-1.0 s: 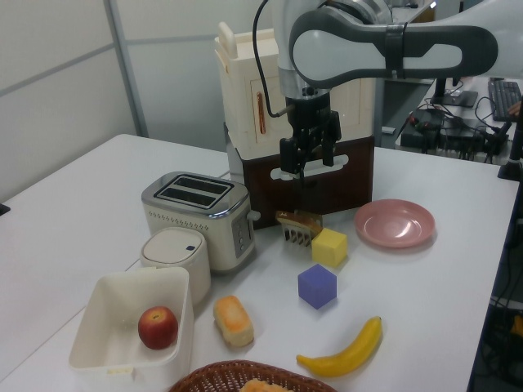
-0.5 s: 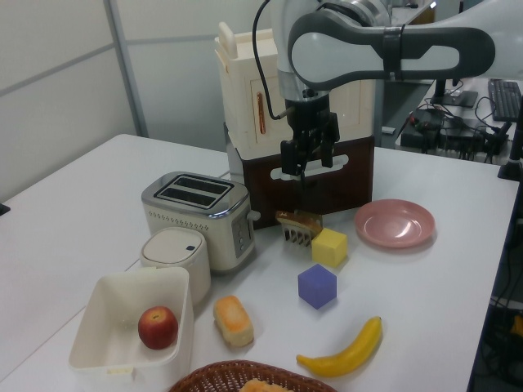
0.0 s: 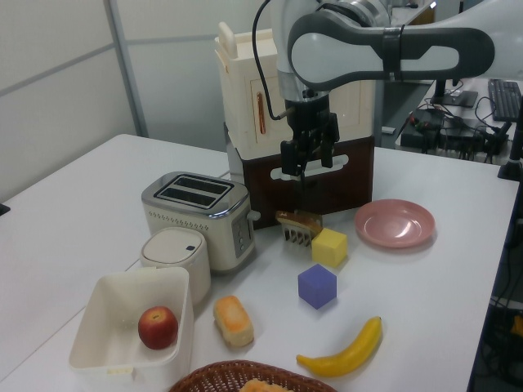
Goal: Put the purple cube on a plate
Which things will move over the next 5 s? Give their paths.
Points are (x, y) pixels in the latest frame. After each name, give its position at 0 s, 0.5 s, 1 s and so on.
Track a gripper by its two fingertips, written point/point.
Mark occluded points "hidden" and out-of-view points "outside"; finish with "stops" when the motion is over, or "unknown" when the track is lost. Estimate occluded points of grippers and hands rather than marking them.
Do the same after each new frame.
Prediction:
purple cube: (317, 287) (317, 287) (317, 287) (317, 287) (317, 287) (317, 287) (320, 284) (321, 278) (328, 253) (362, 206) (396, 199)
gripper: (327, 167)/(302, 189) (330, 190)/(305, 212) (346, 218)/(317, 236) (336, 238)/(308, 257) (331, 247)/(304, 266) (331, 261)/(305, 281) (329, 268)/(310, 284) (325, 269)/(311, 281) (329, 237)/(314, 248) (370, 192)/(353, 200) (405, 187)/(388, 194)

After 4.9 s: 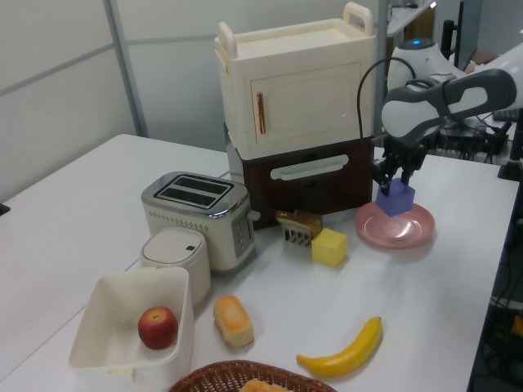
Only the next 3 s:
purple cube: (395, 198) (397, 205) (397, 207) (393, 212) stops
gripper: (403, 186)/(386, 193) (405, 194)/(389, 201) (405, 197)/(388, 204) (411, 192)/(382, 204) (386, 192)/(358, 206) (322, 168)/(291, 186) (302, 181)/(273, 203)

